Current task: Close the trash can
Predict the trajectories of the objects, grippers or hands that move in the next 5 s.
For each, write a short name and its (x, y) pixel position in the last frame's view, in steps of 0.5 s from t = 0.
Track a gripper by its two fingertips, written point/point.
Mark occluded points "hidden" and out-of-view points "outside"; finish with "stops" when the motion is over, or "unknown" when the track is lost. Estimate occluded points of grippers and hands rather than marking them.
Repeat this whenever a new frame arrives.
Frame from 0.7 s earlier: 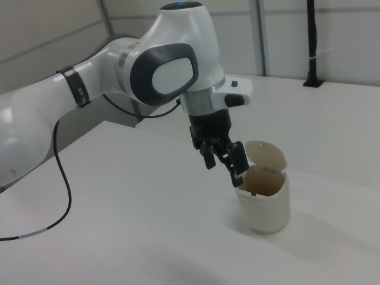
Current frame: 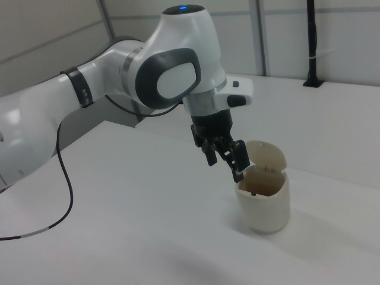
cream trash can lid: (266, 156) (266, 156) (266, 156) (265, 160) (265, 167) (264, 172) (263, 176) (262, 180) stops
gripper: (240, 179)/(215, 164) (249, 157)/(231, 146) (257, 130)/(253, 128) (269, 136)/(268, 136) (258, 157)/(258, 157) (245, 171)/(244, 170) (247, 185)/(246, 185) (248, 189)/(248, 188) (246, 186)/(245, 185) (246, 159)/(234, 151) (235, 178)/(212, 164)

